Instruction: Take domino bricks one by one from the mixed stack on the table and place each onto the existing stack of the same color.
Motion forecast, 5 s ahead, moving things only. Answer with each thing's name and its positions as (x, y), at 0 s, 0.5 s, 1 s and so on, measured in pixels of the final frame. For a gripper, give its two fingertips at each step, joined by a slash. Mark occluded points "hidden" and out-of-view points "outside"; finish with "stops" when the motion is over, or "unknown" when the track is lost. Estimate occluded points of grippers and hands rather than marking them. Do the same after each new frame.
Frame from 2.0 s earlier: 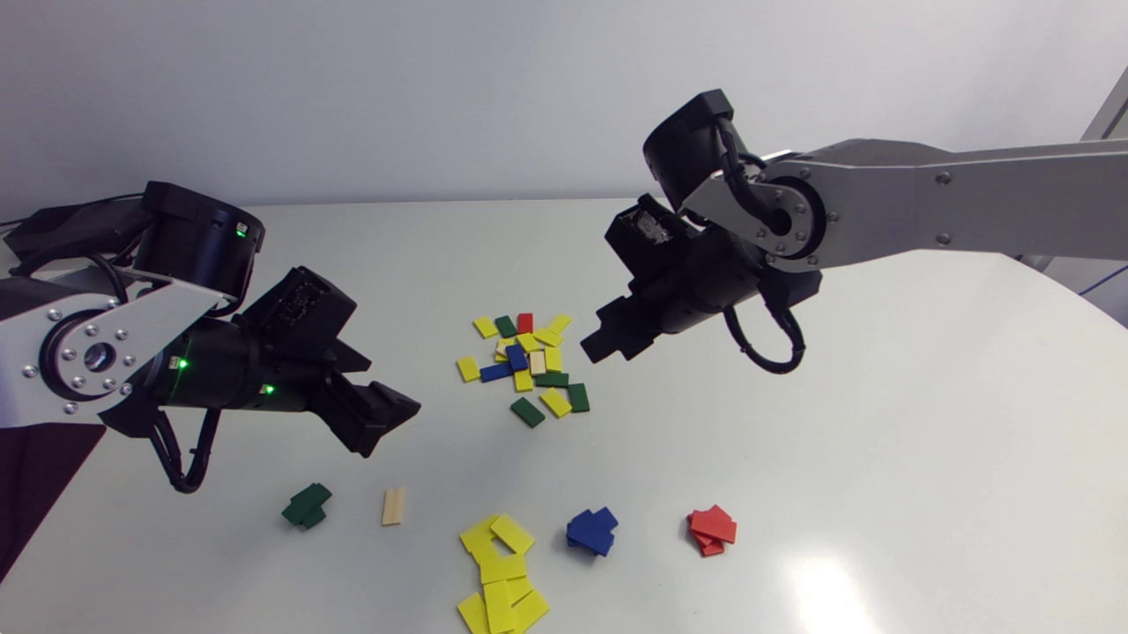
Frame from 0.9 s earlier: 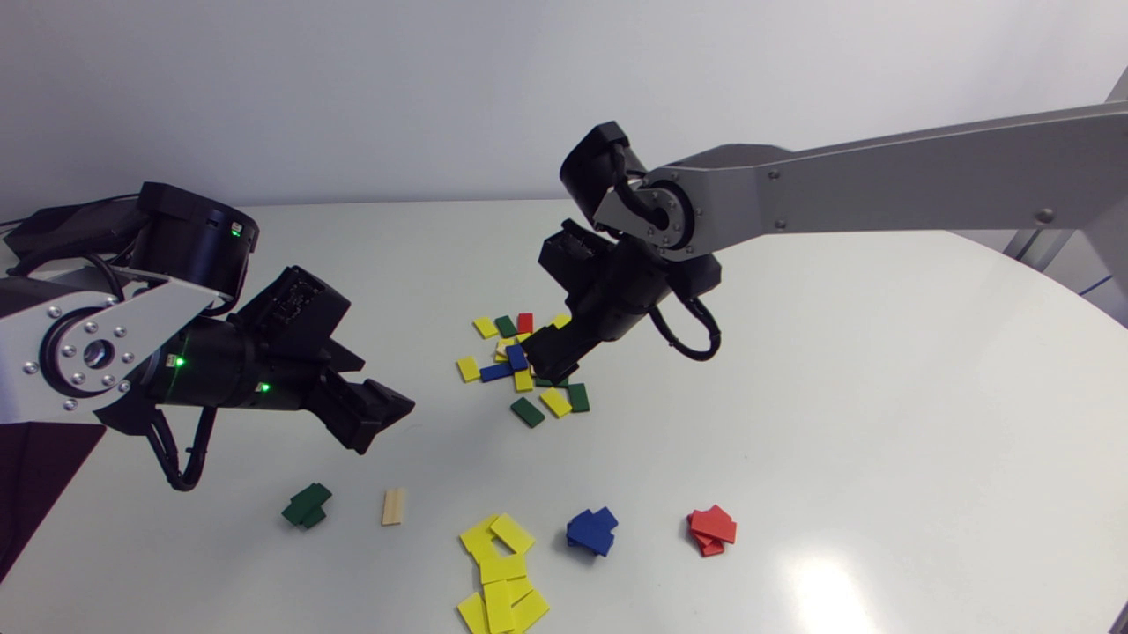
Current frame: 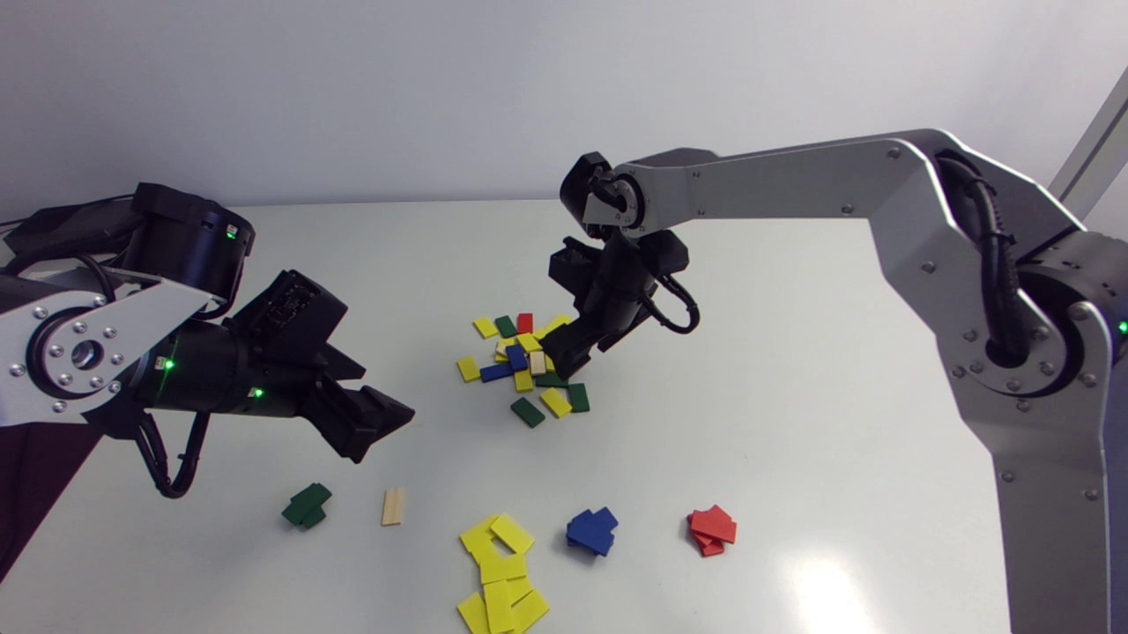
green domino brick: (578, 398) (578, 398) (578, 398) (578, 398) (578, 398) (578, 398) (582, 400) (591, 405) (601, 410) stops
robot's left gripper: (362, 379)/(413, 427) (366, 385)/(415, 433) (367, 387)/(416, 437) (366, 387)/(415, 437) (365, 386)/(414, 436) (363, 386)/(412, 438) (362, 387)/(410, 441) (358, 384)/(404, 440) (353, 383)/(398, 440) (340, 381)/(384, 440) (335, 384)/(379, 443)
robot's right gripper: (560, 386)/(603, 354) (562, 396)/(604, 365) (567, 402)/(607, 371) (570, 405)/(609, 376) (569, 406)/(610, 376) (573, 406)/(613, 376) (572, 407)/(613, 375) (578, 412)/(618, 380) (595, 419)/(636, 386) (574, 425)/(618, 390) (585, 425)/(626, 396)

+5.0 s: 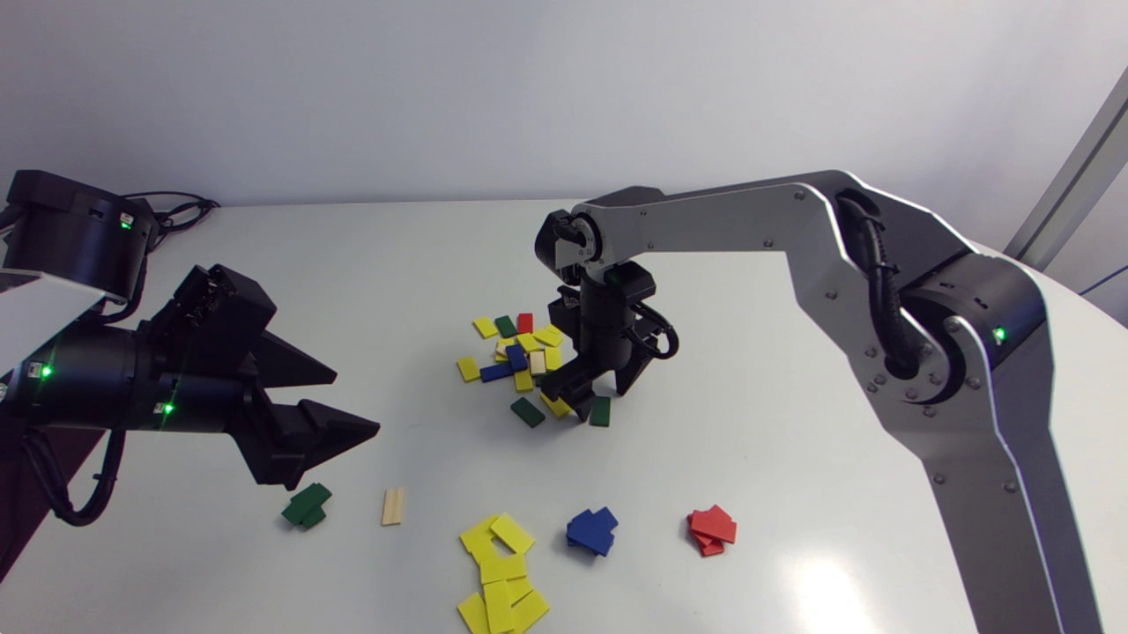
green domino brick: (601, 410) (615, 407) (558, 375) (507, 413) (483, 474) (471, 498) (467, 499) (470, 481) stops
robot's left gripper: (335, 384)/(379, 443) (335, 386)/(378, 446) (359, 384)/(397, 451) (418, 420)/(428, 507) (448, 463)/(436, 554) (468, 452)/(446, 549) (477, 452)/(455, 543) (477, 450)/(454, 540) (480, 454)/(458, 539) (479, 459)/(461, 529) (479, 470)/(464, 527)
robot's right gripper: (585, 425)/(626, 396) (610, 416)/(625, 406) (558, 370)/(569, 361) (516, 438)/(524, 425) (487, 491)/(493, 474) (479, 523)/(484, 504) (477, 522)/(481, 503) (481, 504)/(486, 485) stops

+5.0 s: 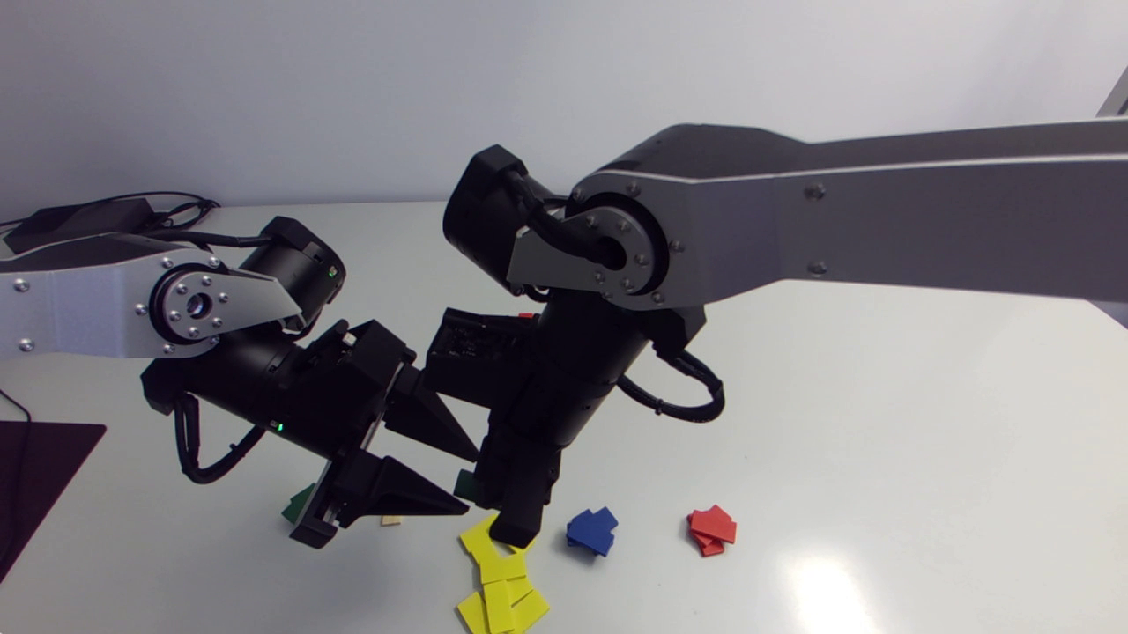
green domino brick: (472, 488) (472, 486) (474, 487) (475, 488) (476, 487) (478, 486) (477, 488) (478, 488) (477, 488) (467, 506) (448, 551)
robot's left gripper: (479, 470)/(464, 527) (478, 481)/(463, 533) (482, 483)/(469, 527) (481, 486)/(470, 525) (485, 486)/(470, 533) (484, 491)/(472, 530) (484, 492)/(473, 529) (485, 486)/(474, 521) (485, 489)/(476, 518) (475, 469)/(467, 496) (444, 474)/(438, 506)
robot's right gripper: (483, 512)/(488, 493) (483, 512)/(488, 492) (482, 512)/(487, 493) (484, 514)/(489, 494) (486, 513)/(491, 493) (487, 511)/(492, 491) (486, 516)/(490, 495) (485, 515)/(489, 495) (485, 517)/(491, 491) (488, 540)/(509, 455) (505, 552)/(527, 460)

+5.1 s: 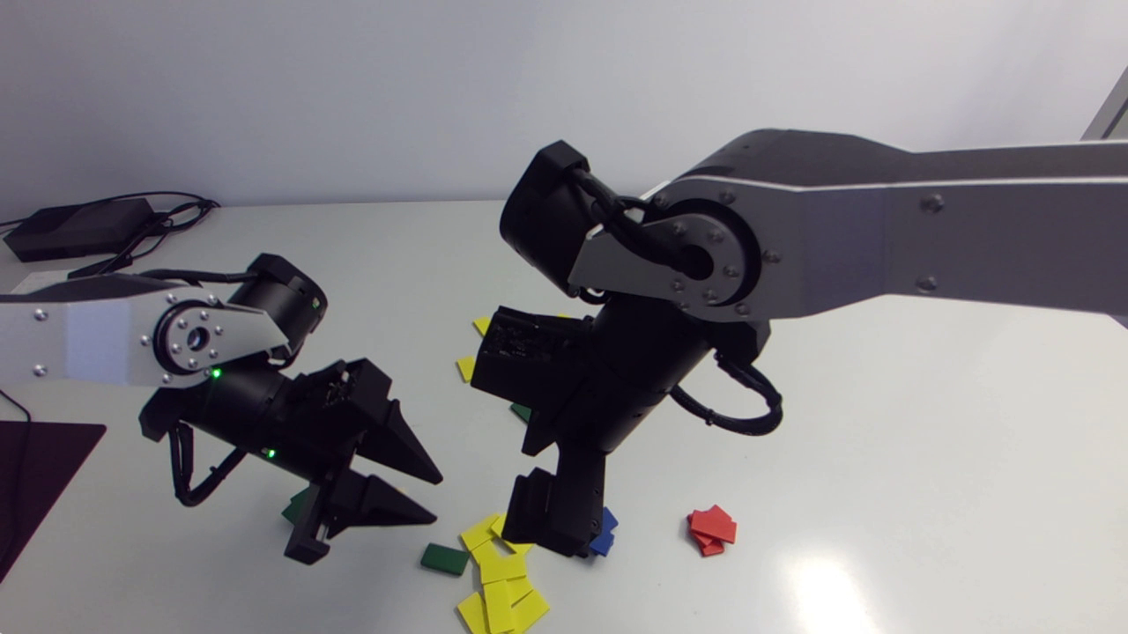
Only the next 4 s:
green domino brick: (444, 560) (446, 557) (448, 555) (449, 555) (446, 557) (391, 472) (362, 481) (332, 491) (308, 498)
robot's left gripper: (440, 491)/(432, 534) (435, 522)/(420, 593) (454, 532)/(435, 591) (449, 549)/(439, 578) (442, 554)/(434, 577) (384, 473)/(384, 494) (295, 480)/(300, 496) (293, 502)/(299, 518) (291, 501)/(302, 529)
robot's right gripper: (507, 553)/(529, 459) (525, 571)/(544, 473) (546, 566)/(565, 469) (551, 555)/(571, 461) (551, 553)/(571, 460) (560, 552)/(580, 459) (565, 559)/(584, 466) stops

